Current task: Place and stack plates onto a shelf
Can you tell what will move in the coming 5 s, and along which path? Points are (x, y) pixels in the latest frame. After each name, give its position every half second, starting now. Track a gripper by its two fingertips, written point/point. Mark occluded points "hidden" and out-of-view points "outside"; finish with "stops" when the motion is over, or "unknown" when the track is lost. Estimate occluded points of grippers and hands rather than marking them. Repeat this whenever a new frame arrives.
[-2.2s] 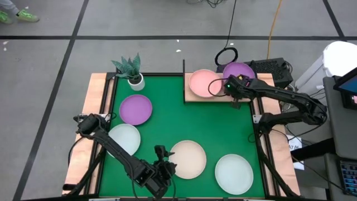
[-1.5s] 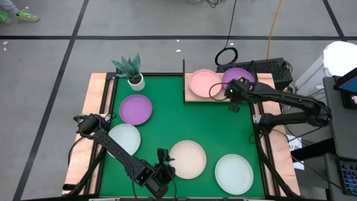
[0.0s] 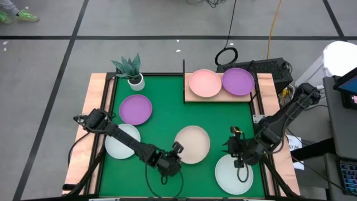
beige plate: (192, 145) (201, 120) (210, 96) (214, 76) (210, 71) (208, 74) (207, 76) (206, 79) stops
robot's left gripper: (181, 159)/(181, 159) (195, 139)/(195, 139) (203, 112)/(203, 113) (205, 93)/(205, 93) (203, 89)/(203, 89) (201, 91)/(201, 91) (200, 92)/(200, 92) (200, 92)/(200, 93) (199, 89)/(199, 92) (196, 95)/(195, 102) (175, 126)/(174, 133)
robot's right gripper: (222, 151)/(221, 146) (229, 153)/(229, 149) (229, 157)/(229, 152) (229, 156)/(229, 152) (229, 156)/(229, 152) (229, 157)/(229, 152) (229, 157)/(229, 152) (228, 157)/(228, 153) (228, 157)/(228, 153) (228, 158)/(228, 154) (230, 179)/(229, 174)

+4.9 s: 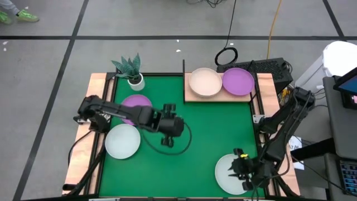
white plate: (234, 174) (234, 174) (234, 175) (234, 176) (234, 174) (231, 167) (229, 144) (227, 112) (230, 87) (230, 83) (234, 81)
robot's left gripper: (178, 120)/(178, 127) (168, 143)/(167, 150) (156, 148)/(156, 155) (153, 149)/(153, 156) (152, 150)/(152, 157) (151, 151)/(152, 158) (148, 156)/(149, 163) (141, 154)/(142, 161) (140, 158)/(142, 164) stops
robot's right gripper: (230, 176)/(229, 172) (233, 192)/(232, 187) (237, 195)/(236, 191) outside/(236, 198) (237, 198)/(236, 194) (236, 190)/(236, 190) (231, 164)/(231, 164) (225, 129)/(225, 129) (226, 103)/(226, 103) (226, 96)/(226, 96) (229, 93)/(229, 93)

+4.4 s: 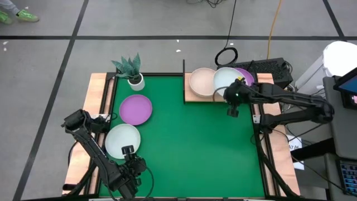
white plate: (230, 83) (233, 81) (236, 80) (238, 80) stops
white plate: (123, 141) (123, 141) (123, 141) (123, 141) (123, 141) (123, 141) (123, 141) (123, 141) (123, 141) (126, 141) (143, 136)
robot's left gripper: (140, 158)/(142, 164) (140, 158)/(142, 164) (140, 158)/(142, 164) (140, 158)/(142, 164) (138, 159)/(140, 166) (137, 160)/(139, 166) (136, 160)/(139, 167) (132, 157)/(135, 163) (131, 154)/(134, 160) (132, 155)/(132, 155) (142, 156)/(142, 156)
robot's right gripper: (225, 98)/(225, 98) (228, 94)/(228, 94) (230, 92)/(230, 92) (231, 91)/(231, 91) (233, 90)/(234, 90) (233, 91)/(233, 91) (232, 90)/(235, 86) (225, 104)/(227, 98) (222, 111)/(223, 105) (219, 113)/(220, 107) (218, 116)/(219, 109)

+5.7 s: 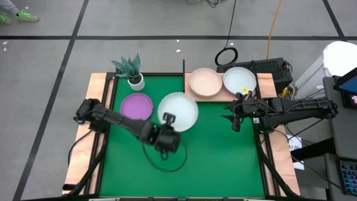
white plate: (178, 112) (197, 92) (209, 78) (209, 74) (205, 74) (204, 75) (204, 78) (205, 80) stops
robot's left gripper: (173, 130)/(173, 130) (194, 110)/(193, 111) (205, 93)/(205, 93) (206, 90)/(206, 91) (202, 91)/(202, 91) (202, 90)/(202, 91) (201, 86)/(201, 91) (198, 94)/(198, 100) (184, 108)/(184, 115) (173, 122)/(173, 128) (152, 120)/(153, 126)
robot's right gripper: (221, 115)/(222, 109) (225, 117)/(226, 110) (226, 120)/(227, 113) (227, 120)/(227, 114) (227, 120)/(227, 114) (227, 120)/(227, 114) (227, 120)/(227, 114) (226, 120)/(227, 113) (226, 121)/(226, 114) (225, 121)/(226, 114) (223, 121)/(223, 114)

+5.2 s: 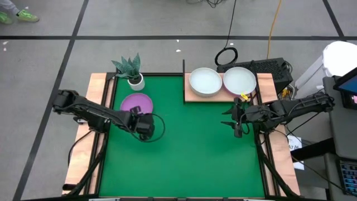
purple plate: (136, 108) (139, 109) (141, 110) (157, 119) (170, 129) (172, 133) (175, 133) (185, 124) (195, 114) (210, 87) (225, 74)
robot's left gripper: (146, 120)/(148, 126) (138, 122)/(140, 126) (142, 124)/(142, 125) (153, 134)/(152, 134) (159, 142)/(159, 142) (160, 146)/(160, 146) (162, 141)/(161, 143) (171, 132)/(167, 142) (170, 117)/(172, 131) (168, 110)/(174, 123) (168, 107)/(174, 120)
robot's right gripper: (221, 122)/(221, 115) (217, 122)/(217, 115) (213, 123)/(213, 116) (200, 133)/(198, 126) (189, 141)/(187, 134) (187, 141)/(185, 135) (187, 142)/(186, 142) (189, 139)/(189, 139) (202, 129)/(202, 129) (213, 105)/(213, 105) (223, 90)/(223, 90)

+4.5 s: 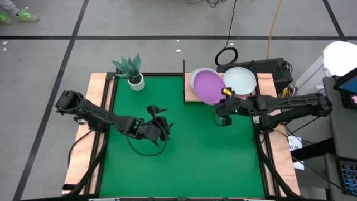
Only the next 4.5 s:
purple plate: (210, 87) (225, 74) (232, 74) (237, 75) (237, 78) (238, 80) stops
robot's left gripper: (168, 110)/(174, 123) (168, 107)/(174, 120) (167, 108)/(173, 121) (166, 109)/(172, 122) (166, 109)/(172, 122) (166, 109)/(172, 122) (167, 114)/(170, 123) (156, 114)/(157, 117) (149, 115)/(150, 118) (146, 117)/(147, 120)
robot's right gripper: (213, 105)/(213, 105) (223, 90)/(223, 90) (229, 86)/(229, 86) (233, 88)/(233, 88) (233, 92)/(233, 91) (231, 93)/(232, 90) (222, 94)/(224, 89) (212, 104)/(212, 100) (211, 110)/(211, 110) (213, 116)/(213, 116)

